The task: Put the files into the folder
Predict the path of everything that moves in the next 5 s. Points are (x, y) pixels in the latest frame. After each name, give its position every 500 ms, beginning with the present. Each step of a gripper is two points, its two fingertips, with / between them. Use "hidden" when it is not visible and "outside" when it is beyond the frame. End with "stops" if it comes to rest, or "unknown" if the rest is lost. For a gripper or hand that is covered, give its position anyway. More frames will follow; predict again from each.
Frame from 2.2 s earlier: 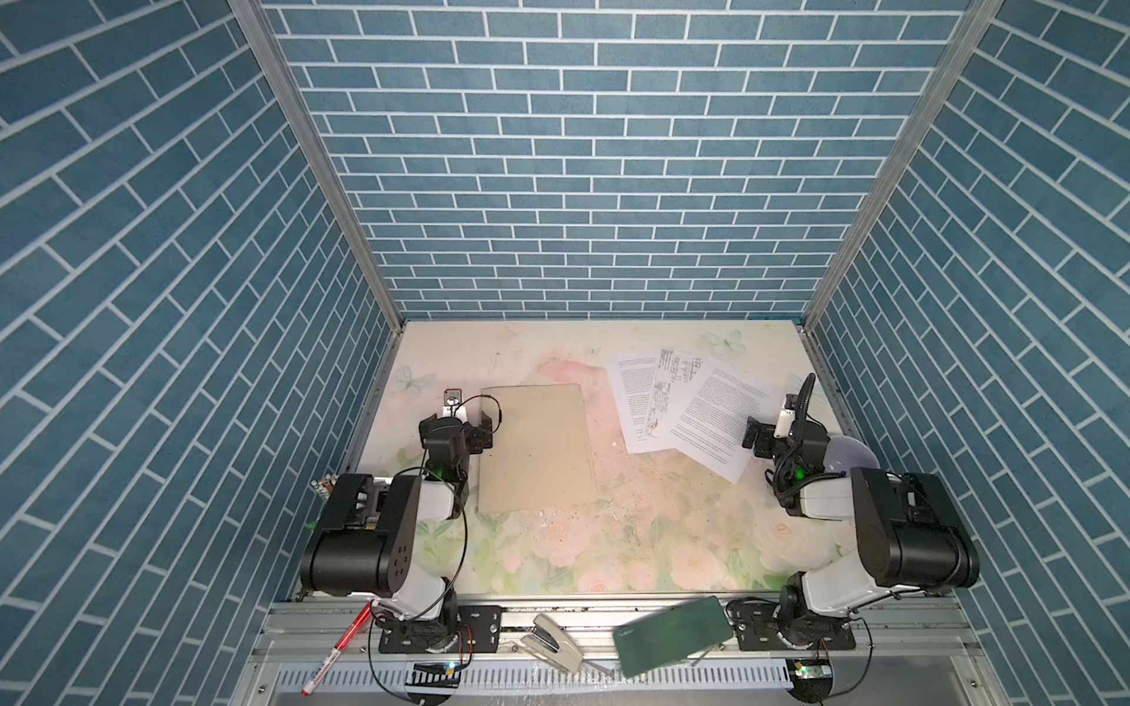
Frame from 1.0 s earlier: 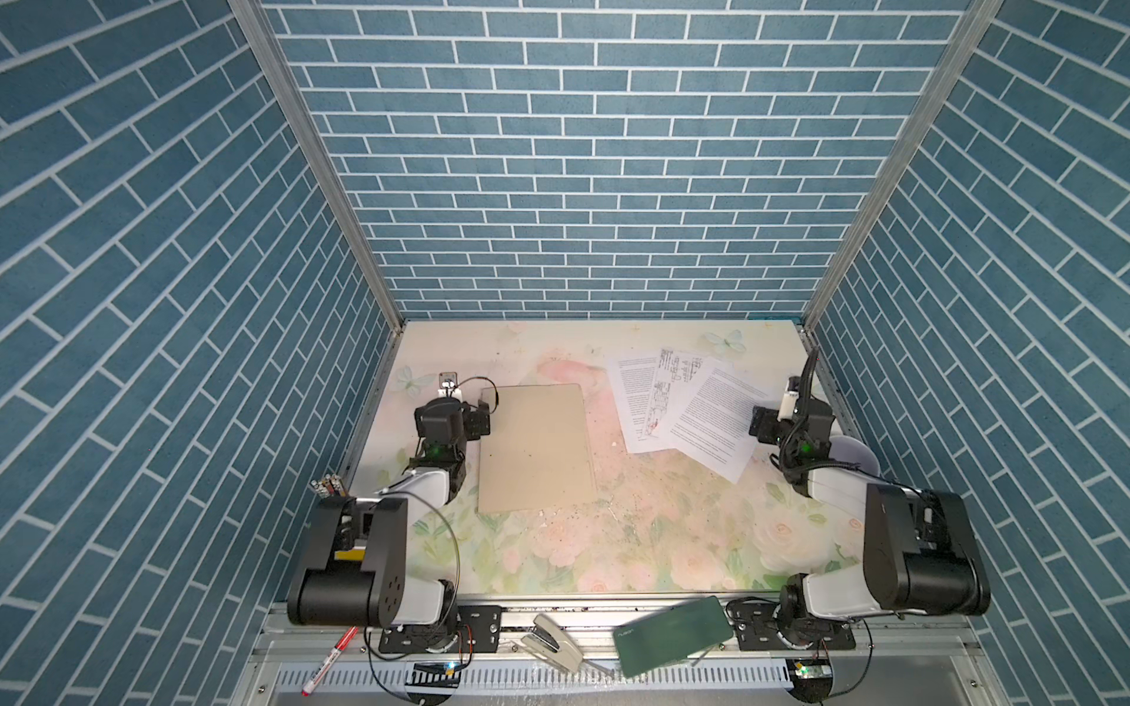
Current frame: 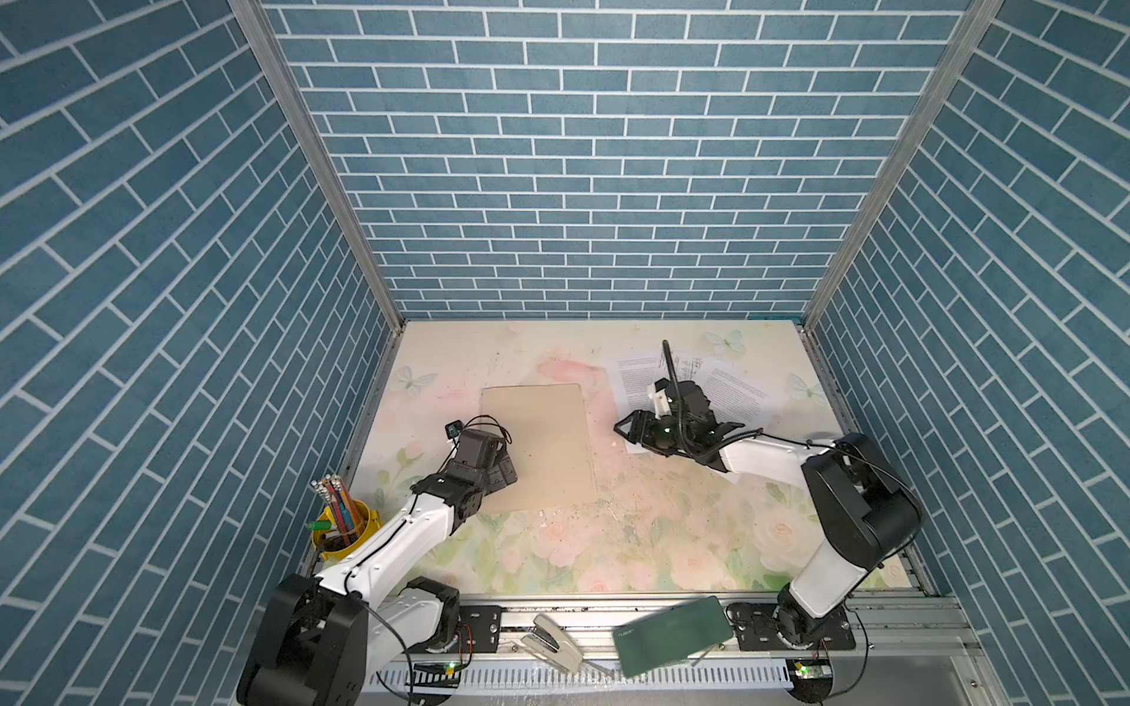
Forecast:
beige folder: (535, 447) (535, 447) (551, 433) (564, 420) (565, 411) stops
robot's left gripper: (462, 482)/(505, 464) (482, 475)/(522, 459) (498, 461)/(537, 447) (519, 427)/(556, 415) (513, 423)/(551, 410) (511, 442)/(549, 429) (512, 447)/(549, 433) stops
robot's right gripper: (614, 427)/(631, 435) (588, 423)/(603, 430) (586, 419)/(601, 426) (602, 398)/(615, 407) (606, 394)/(622, 404) (606, 411)/(621, 420) (601, 418)/(618, 427) (600, 419)/(617, 429) (600, 422)/(615, 432) (598, 410)/(609, 421) (597, 410)/(602, 417)

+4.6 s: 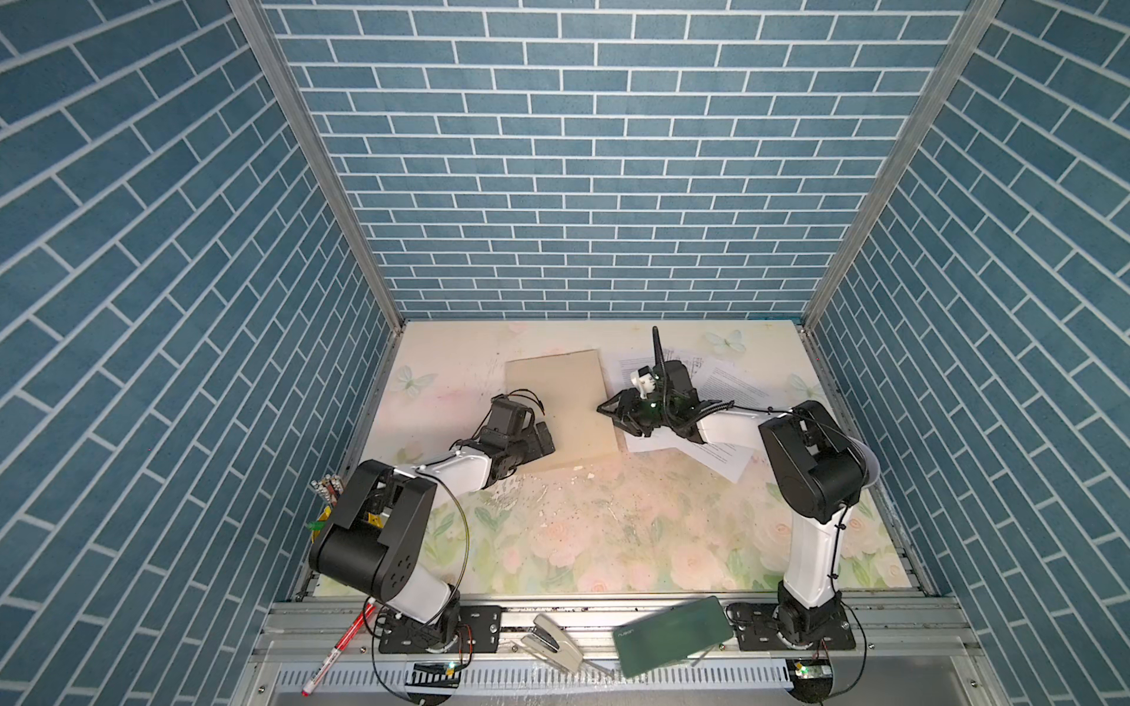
robot's left gripper: (514, 453)/(551, 438) (514, 450)/(552, 436) (519, 442)/(563, 442) (548, 454)/(588, 476) (560, 440)/(592, 460) (560, 435)/(582, 450) (564, 436)/(572, 441) (563, 438)/(565, 439) (557, 434)/(559, 435) (543, 436)/(545, 437) (519, 435)/(527, 435)
robot's right gripper: (597, 409)/(607, 420) (597, 409)/(601, 414) (598, 408)/(599, 410) (599, 407)/(600, 408) (599, 400)/(599, 401) (601, 401)/(601, 402) (601, 402)/(602, 404) (605, 394)/(615, 407) (613, 396)/(625, 410) (608, 424)/(620, 438) (609, 428)/(623, 439)

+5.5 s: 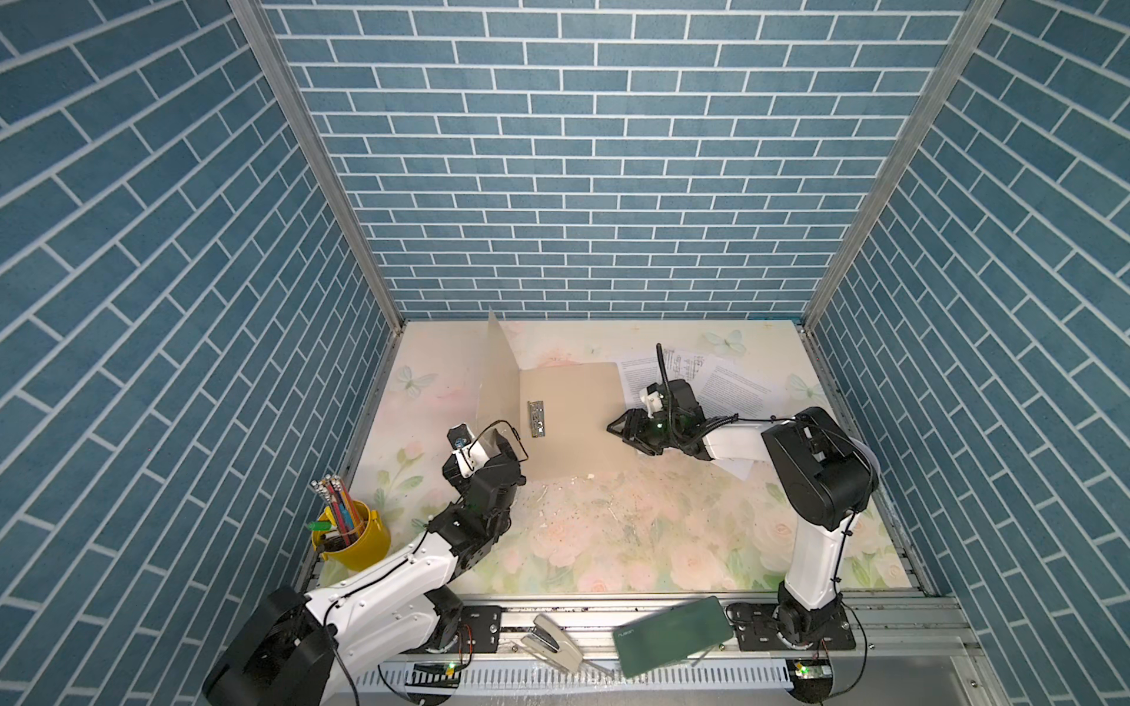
beige folder: (549, 411) (536, 411) (527, 414) (521, 419) stops
robot's left gripper: (459, 449)/(496, 432) (434, 463)/(476, 434) (422, 469)/(464, 436) (406, 480)/(449, 442) (449, 444)/(494, 419) (548, 389)/(592, 387) (637, 374)/(677, 382) (667, 386)/(704, 396) (670, 399)/(706, 409) (670, 409)/(705, 419) (673, 413)/(707, 422)
robot's right gripper: (610, 429)/(624, 439) (610, 429)/(625, 439) (610, 429)/(626, 439) (610, 429)/(626, 440) (613, 426)/(636, 438) (665, 401)/(699, 416) (728, 417)/(764, 438) (750, 422)/(782, 448) (744, 423)/(773, 447) (740, 417)/(766, 440) (736, 413)/(759, 434)

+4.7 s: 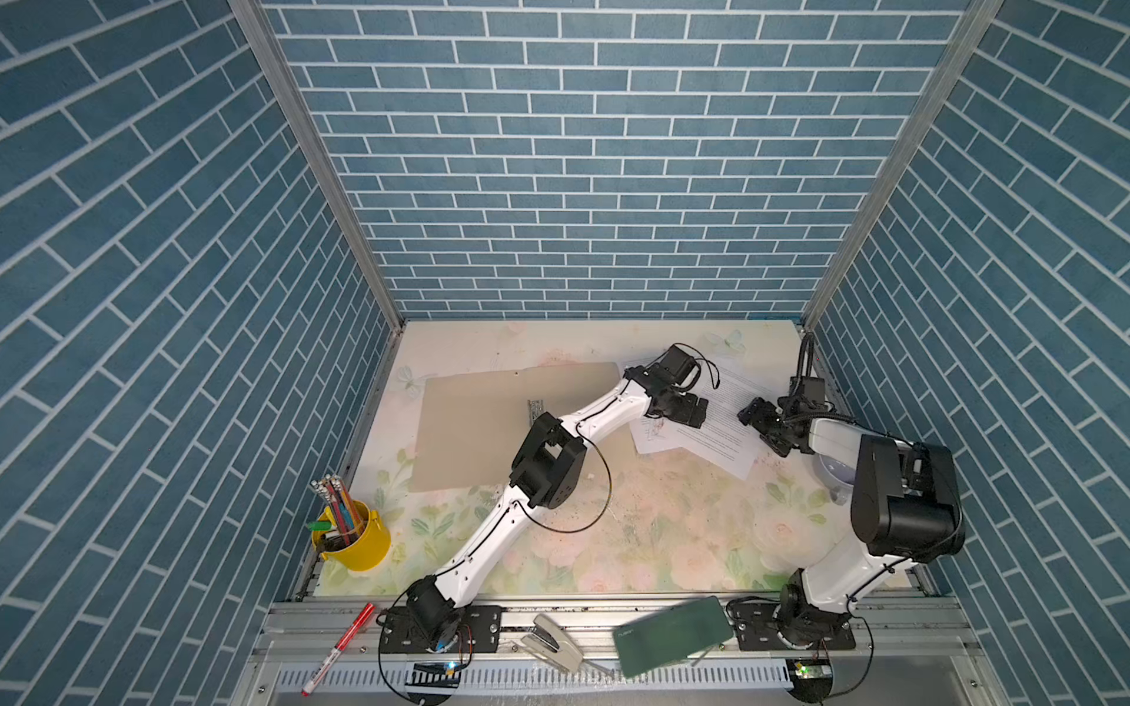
robot's left gripper: (670, 409)/(705, 419) (677, 415)/(710, 423) (685, 421)/(717, 422) (690, 422)/(721, 421) (684, 424)/(715, 422) (672, 424)/(704, 422) (662, 441)/(693, 434) (668, 457)/(697, 445) (662, 465)/(699, 472) (669, 457)/(702, 487) (685, 443)/(711, 477)

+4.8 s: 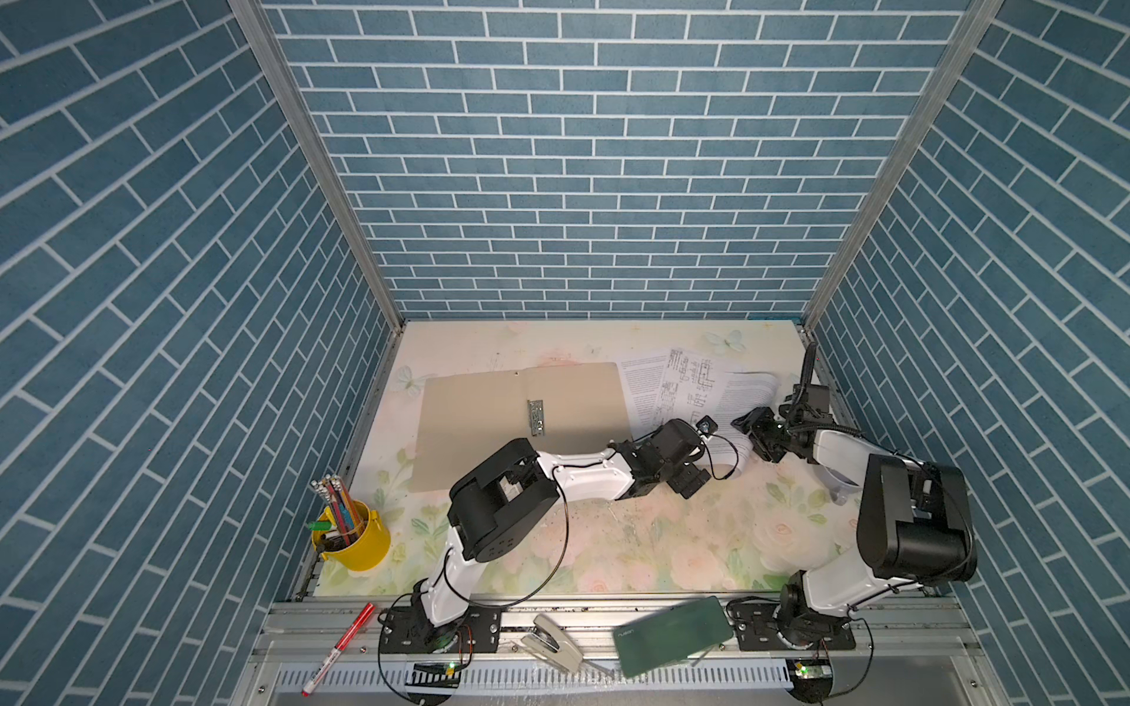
white sheet with printed text: (733, 417) (733, 418) (734, 418) (736, 419) (741, 421) (747, 425) (750, 427) (750, 428) (751, 430) (753, 428) (758, 408)
robot's left gripper: (676, 441)/(705, 473) (694, 444)/(716, 477) (701, 438)/(719, 465) (707, 445)/(718, 462) (710, 445)/(713, 450) (712, 434)/(713, 436) (714, 433)/(714, 434) (709, 439)/(710, 440) (712, 439)/(713, 440) (710, 442)/(712, 446) (688, 421)/(716, 460)
robot's right gripper: (733, 423)/(745, 440) (732, 424)/(744, 441) (731, 428)/(742, 446) (732, 425)/(744, 444) (736, 420)/(753, 446) (752, 412)/(770, 444) (767, 416)/(785, 450) (769, 421)/(780, 446) (769, 421)/(774, 433) (770, 429)/(771, 430) (778, 406)/(779, 407)

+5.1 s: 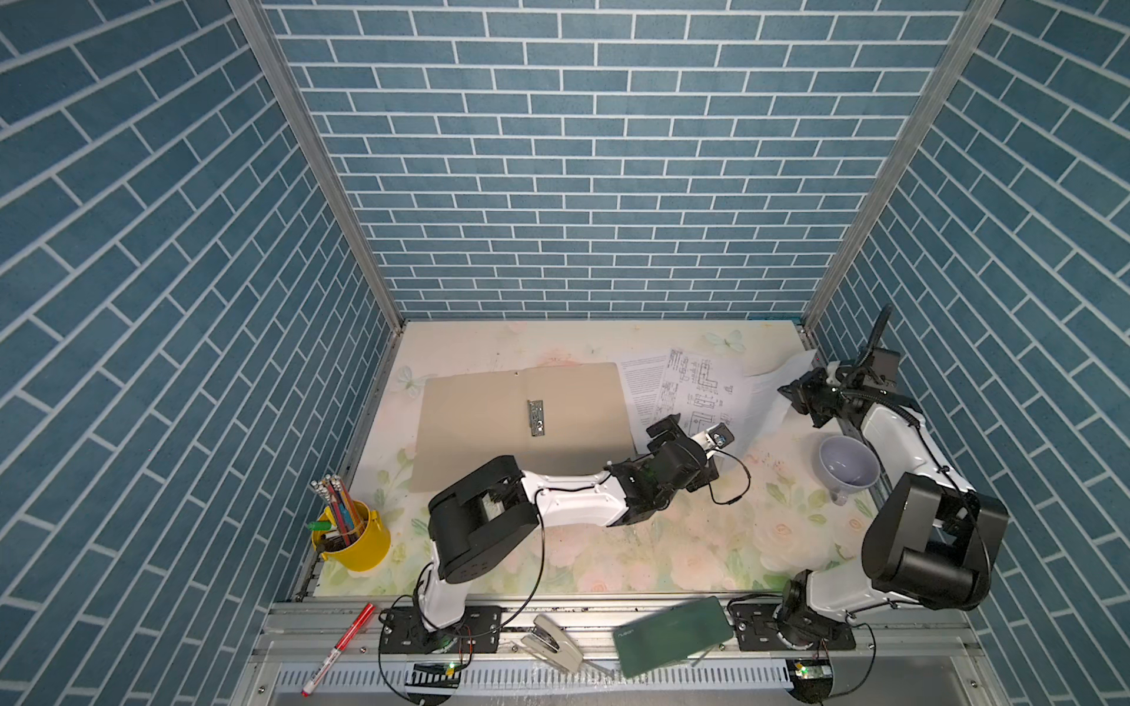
beige folder: (521, 424) (521, 424) (521, 424) (521, 424) (535, 422) (567, 425) stops
white sheet with printed text: (759, 404) (700, 350) (660, 326) (676, 336) (683, 337) (689, 340) (672, 346) (610, 345) (571, 361) (566, 383) (552, 370)
white sheet with diagrams: (701, 404) (701, 404) (701, 404) (701, 404) (704, 397) (716, 387) stops
white sheet with printed text: (666, 402) (666, 402) (666, 402) (666, 402) (677, 398) (700, 391) stops
robot's left gripper: (679, 416)/(708, 454) (570, 388)/(612, 408) (531, 407)/(569, 411) (525, 420)/(563, 421) (542, 424)/(576, 421) (572, 427)/(604, 422) (561, 431)/(597, 424) (491, 440)/(528, 423) (464, 452)/(501, 431) (464, 464)/(499, 441) (462, 471)/(496, 446)
robot's right gripper: (779, 389)/(779, 389) (693, 321)/(693, 321) (665, 313)/(665, 314) (673, 330)/(673, 330) (680, 333)/(680, 333) (689, 330)/(689, 330) (673, 329)/(674, 329) (582, 307)/(582, 307) (586, 351)/(586, 351) (586, 374)/(586, 374) (568, 358)/(569, 358)

